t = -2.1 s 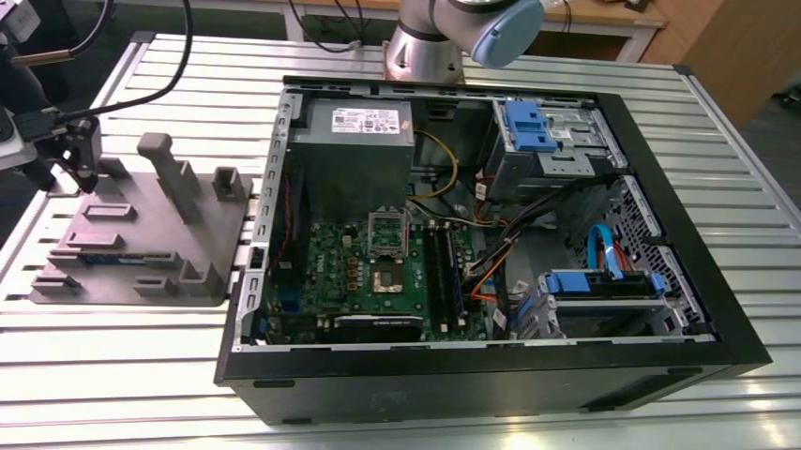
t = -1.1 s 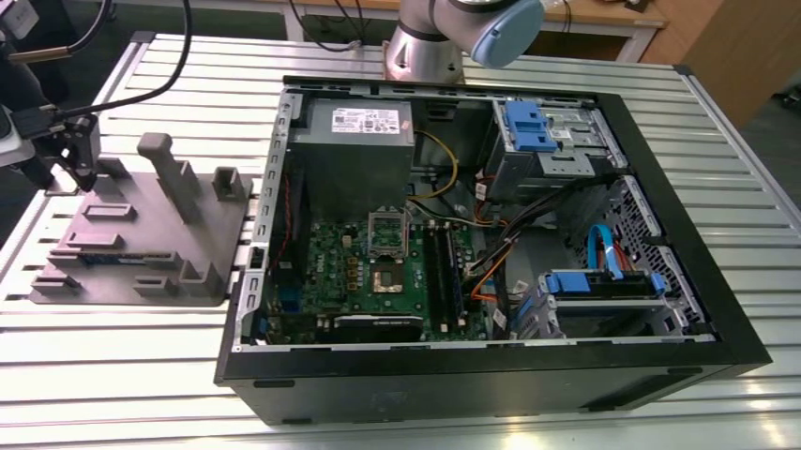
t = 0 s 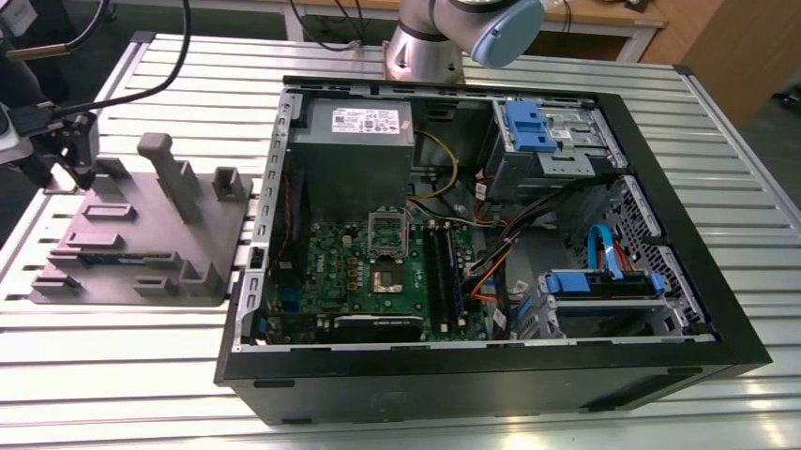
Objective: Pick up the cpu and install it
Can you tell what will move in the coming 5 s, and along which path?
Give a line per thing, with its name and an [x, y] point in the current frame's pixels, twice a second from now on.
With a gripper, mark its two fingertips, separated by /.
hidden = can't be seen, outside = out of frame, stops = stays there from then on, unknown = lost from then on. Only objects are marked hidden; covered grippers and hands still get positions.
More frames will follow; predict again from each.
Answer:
silver CPU chip: [63, 180] [60, 178] [57, 175] [52, 170] [48, 165] [47, 164] [47, 164] stops
gripper: [93, 192]/[59, 191] [92, 191]/[57, 190] [91, 188]/[55, 188] [82, 177]/[45, 176] [82, 177]/[45, 176] [82, 176]/[46, 175] stops

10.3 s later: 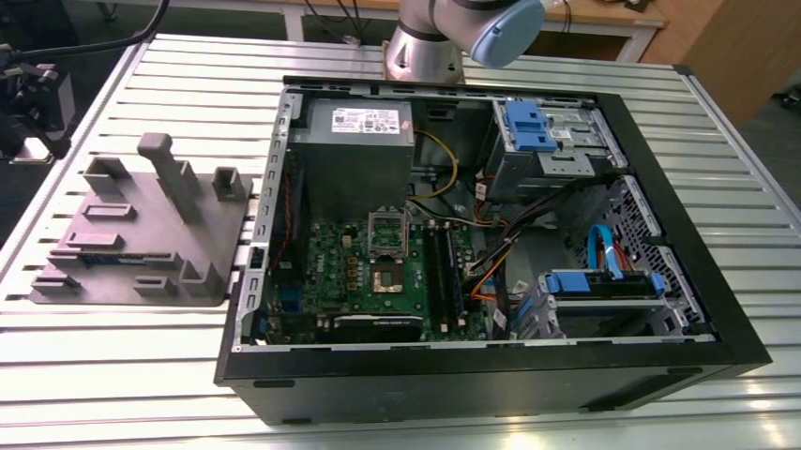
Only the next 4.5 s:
silver CPU chip: [33, 150] [28, 145] [24, 140] [18, 134] [12, 128] [7, 121] [1, 114] [0, 108] stops
gripper: [68, 162]/[30, 161] [64, 157]/[25, 156] [60, 152]/[21, 151] [55, 146]/[15, 145] [50, 140]/[9, 139] [45, 133]/[3, 132] [40, 127]/outside [35, 121]/outside stops

